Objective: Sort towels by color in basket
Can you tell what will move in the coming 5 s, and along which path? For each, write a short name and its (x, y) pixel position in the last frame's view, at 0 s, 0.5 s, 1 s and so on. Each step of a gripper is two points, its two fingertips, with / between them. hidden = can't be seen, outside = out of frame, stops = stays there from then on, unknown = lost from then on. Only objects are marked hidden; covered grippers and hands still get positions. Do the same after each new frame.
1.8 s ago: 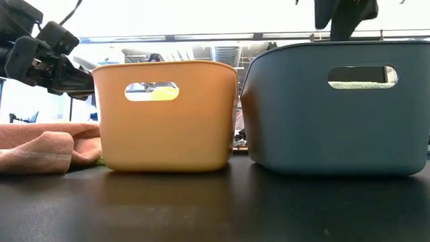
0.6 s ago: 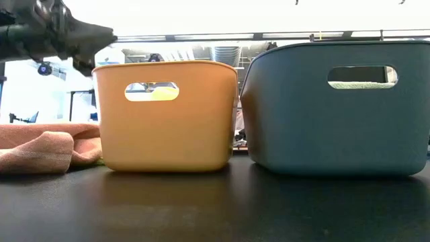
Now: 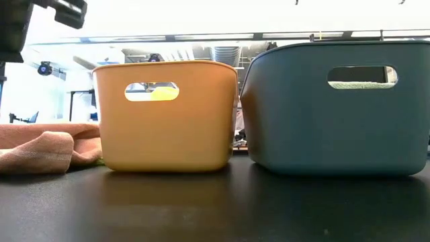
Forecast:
salmon pink towel: (47, 148) (47, 148) (47, 148) (48, 149) (39, 122) (75, 50) (144, 32) (144, 67) (128, 91) (135, 96) (138, 97)
left gripper: outside (60, 88)/(42, 79) (45, 121)/(34, 114) (22, 157)/(18, 153) (13, 88)/(10, 85) outside outside (148, 31)/(145, 29) (173, 91)/(171, 88) (179, 85)/(173, 82) (134, 97)/(131, 95)

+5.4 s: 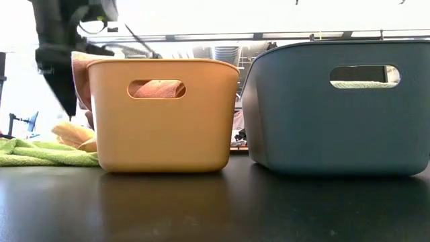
salmon pink towel: (138, 97) (144, 84) (160, 109) stops
lime green towel: (50, 154) (50, 154) (50, 154) (50, 154) (50, 154) (50, 154) (50, 153) (106, 94) (179, 29) (265, 12) (318, 51)
left gripper: (72, 118)/(75, 115) (138, 75)/(140, 73) (168, 113)/(171, 110) (140, 92)/(145, 89) (100, 85)/(109, 82) (61, 152)/(67, 144) (53, 160)/(56, 156) outside outside outside (292, 44)/(290, 40)
right gripper: outside outside outside outside outside outside (310, 3)/(313, 4) (301, 6)/(331, 4) (302, 10)/(347, 5) (342, 9)/(345, 10) outside

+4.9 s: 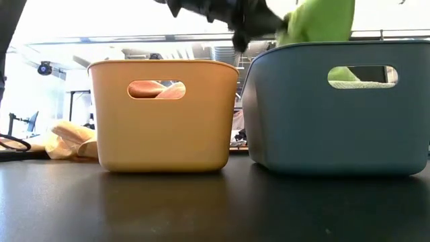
lime green towel: (317, 40) (322, 94) (324, 96) (325, 97) (327, 95) stops
light orange checked towel: (77, 141) (77, 141) (77, 141) (77, 141) (77, 141) (77, 141) (77, 141) (77, 142) (77, 142) (81, 137) (96, 93)
left gripper: (290, 28)/(288, 25) (299, 106)/(301, 102) (293, 109)/(297, 105) (288, 112)/(294, 108) (261, 72)/(266, 67) (207, 57)/(210, 52) (172, 78)/(175, 75) (155, 109)/(158, 107) (138, 140)/(141, 138) (125, 122)/(128, 120) outside
right gripper: outside (415, 2)/(419, 4) (412, 3)/(417, 5) (410, 4)/(415, 6) (404, 5)/(410, 8) (398, 6)/(403, 10) (389, 7)/(394, 10) (380, 7)/(384, 11) (371, 8)/(375, 11) stops

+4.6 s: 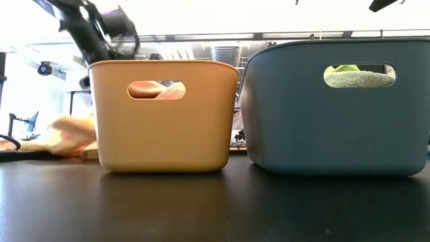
light orange checked towel: (82, 136) (100, 83) (120, 38) (158, 29) (206, 31) (194, 34) (179, 41) (149, 44) (144, 45) (157, 45) (132, 52)
right gripper: (369, 8)/(373, 11) (369, 10)/(373, 13) (369, 11)/(374, 14) (371, 14)/(376, 17) (377, 30)/(382, 34) (378, 30)/(383, 34) (379, 31)/(385, 35) (380, 32)/(386, 36) (380, 32)/(386, 36) (380, 31)/(386, 35) (374, 31)/(380, 35)

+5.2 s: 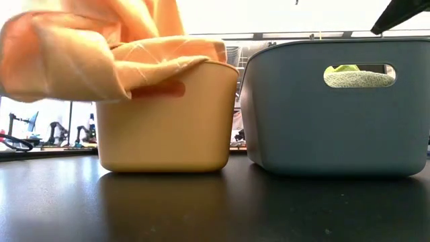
light orange checked towel: (111, 57) (114, 52) (155, 61) (142, 57) (142, 57) (154, 59) (171, 75) (170, 100) (171, 97) stops
left gripper: outside (185, 67)/(188, 65) (196, 114)/(200, 112) (205, 73)/(210, 69) outside outside (152, 61)/(156, 58) (152, 113)/(155, 110) (143, 54)/(146, 51) outside outside
right gripper: (370, 31)/(376, 34) (360, 37)/(365, 40) (361, 36)/(366, 40) (363, 36)/(368, 40) (367, 41)/(372, 45) (369, 44)/(374, 48) (370, 46)/(375, 50) (373, 50)/(379, 54) (376, 52)/(382, 55) (369, 50)/(374, 54) (354, 46)/(359, 50)

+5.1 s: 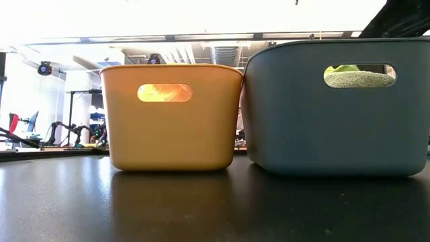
light orange checked towel: (172, 96) (172, 96) (172, 96) (172, 96) (172, 96) (172, 96) (172, 96) (172, 96) (172, 96) (172, 97) (172, 111)
mustard yellow cloth: hidden hidden hidden (5, 28) (97, 39) (170, 32) (206, 37) (187, 47) (168, 52) (201, 55) (185, 94)
left gripper: outside outside outside outside outside outside outside (134, 15)/(141, 11) (125, 24)/(132, 18) (208, 37)/(214, 32) (176, 114)/(180, 112)
right gripper: (351, 46)/(356, 50) (359, 50)/(365, 54) (359, 50)/(365, 54) (331, 5)/(335, 8) (331, 11)/(335, 15) (332, 13)/(336, 16) (338, 23)/(343, 26) (341, 28)/(345, 32) (341, 30)/(345, 34) (343, 37)/(349, 41) (351, 42)/(356, 46)

